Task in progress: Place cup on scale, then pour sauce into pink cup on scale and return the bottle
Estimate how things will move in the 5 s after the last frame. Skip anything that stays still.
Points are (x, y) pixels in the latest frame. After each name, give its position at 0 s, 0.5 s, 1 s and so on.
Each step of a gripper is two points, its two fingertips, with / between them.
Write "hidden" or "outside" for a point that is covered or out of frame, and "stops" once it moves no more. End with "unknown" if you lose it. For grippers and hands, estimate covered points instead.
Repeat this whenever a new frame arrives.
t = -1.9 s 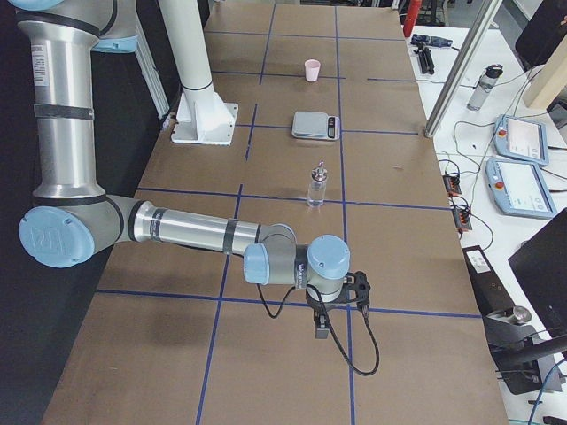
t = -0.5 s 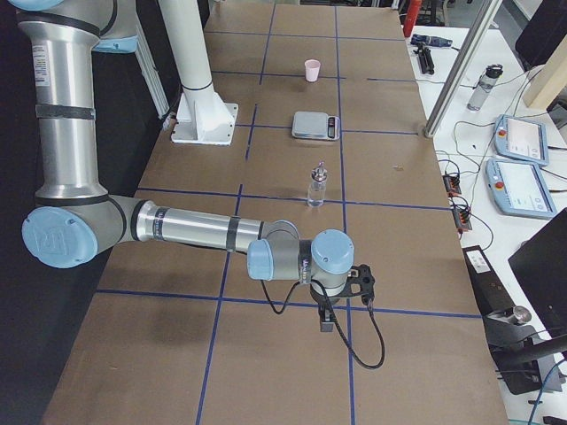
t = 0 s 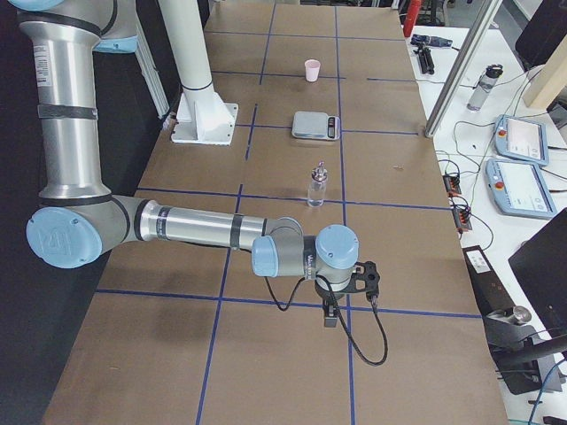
robot's left gripper: (321, 7)/(318, 12) (311, 30)/(312, 36) (310, 44)/(313, 52) (312, 48)/(315, 56) (312, 54)/(315, 62) (310, 57)/(313, 65) (308, 60)/(310, 68) (309, 64)/(310, 68) (309, 64)/(309, 64) (311, 58)/(311, 58) (314, 62)/(314, 63)
robot's right gripper: (328, 285)/(329, 317) (332, 279)/(332, 311) (332, 279)/(332, 311) (331, 279)/(332, 311) (331, 280)/(331, 311) (331, 277)/(331, 309) (331, 277)/(331, 308) (331, 275)/(331, 307) (331, 274)/(331, 306) (335, 267)/(336, 299) (335, 263)/(336, 295)

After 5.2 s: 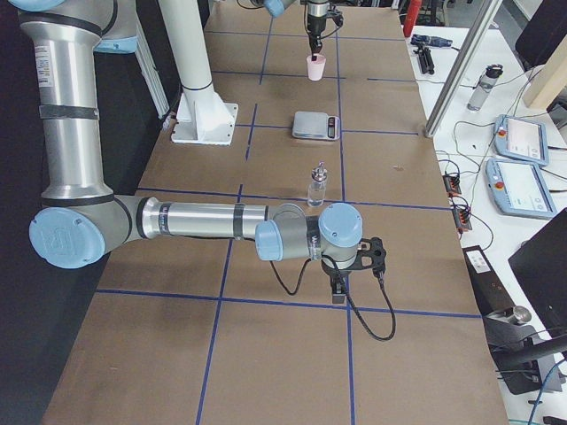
pink cup: (315, 67) (314, 87) (312, 106) (312, 111) stops
robot's left gripper: (316, 70)/(316, 70) (316, 95)/(316, 95) (309, 104)/(309, 104) (308, 105)/(308, 105) (308, 105)/(310, 107) (308, 93)/(315, 102) (307, 69)/(311, 79) (310, 55)/(312, 64) (313, 48)/(315, 56) (314, 44)/(315, 52) (314, 43)/(316, 52)
robot's right gripper: (334, 263)/(336, 295) (334, 263)/(336, 295) (334, 264)/(336, 295) (334, 264)/(336, 295) (334, 264)/(336, 295) (334, 260)/(335, 291) (324, 230)/(322, 261) (300, 182)/(298, 210) (286, 161)/(281, 185) (280, 167)/(275, 189) (281, 172)/(278, 192)

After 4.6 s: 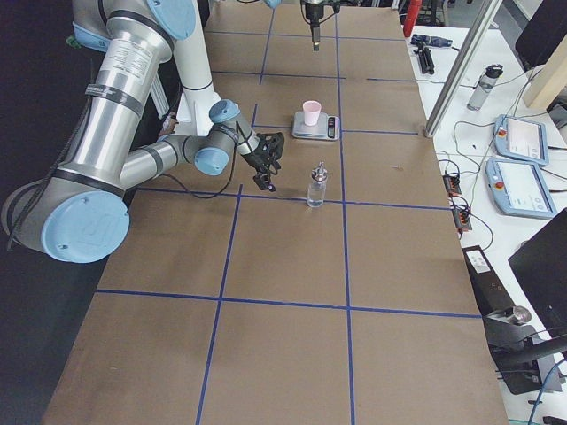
robot's right gripper: (279, 170)/(274, 190) (282, 174)/(281, 194) (290, 178)/(290, 197) (294, 181)/(295, 198) (298, 187)/(299, 204) (306, 184)/(307, 200) (310, 186)/(313, 203) (312, 186)/(315, 203) (315, 185)/(317, 202) stops

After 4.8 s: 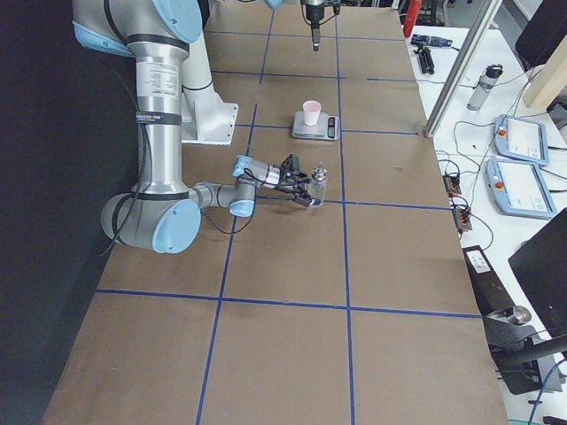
clear glass sauce bottle with metal spout: (317, 186) (320, 183) (322, 179) (325, 169) (328, 151) (331, 139) (334, 129) (334, 119) (329, 116) stops
robot's left gripper: (314, 43)/(316, 52) (314, 43)/(315, 52) (315, 43)/(316, 52) (316, 41)/(317, 50) (317, 40)/(319, 48) (324, 33)/(324, 42) (336, 13)/(334, 23) outside/(339, 7) outside stops
robot's right gripper: (317, 185)/(320, 202) (318, 185)/(320, 202) (323, 183)/(325, 195) (326, 171)/(329, 183) (328, 154)/(332, 165) (333, 143)/(337, 152) (337, 138)/(342, 143) (336, 130)/(342, 132) (333, 129)/(338, 128) (328, 125)/(332, 121) (328, 126)/(331, 120)

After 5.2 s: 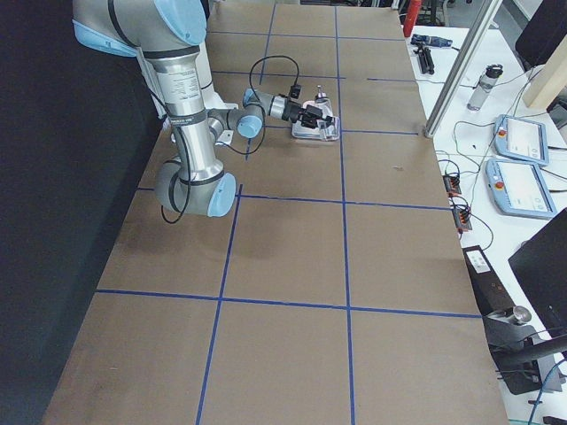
robot's right gripper: (329, 129)/(332, 122) (331, 130)/(334, 119) (332, 129)/(334, 115) (333, 124)/(335, 109) (332, 124)/(333, 109) (332, 124)/(333, 109) (330, 124)/(331, 110) (329, 125)/(329, 111) (328, 126)/(329, 113) (326, 127)/(328, 116) (325, 127)/(327, 119)

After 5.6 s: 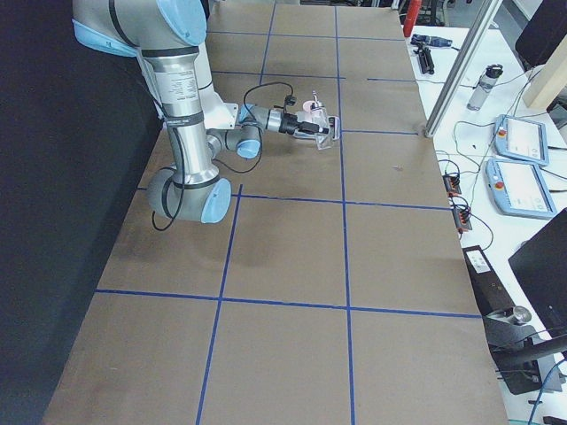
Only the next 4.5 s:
clear glass sauce bottle with metal spout: (321, 124) (320, 136) (319, 147) (319, 158) (320, 167) (322, 174) (321, 178) stops
robot's right gripper: (325, 134)/(328, 133) (326, 152)/(329, 156) (322, 157)/(325, 166) (320, 166)/(322, 176) (321, 171)/(322, 183) (323, 176)/(324, 188) (323, 180)/(323, 192) stops

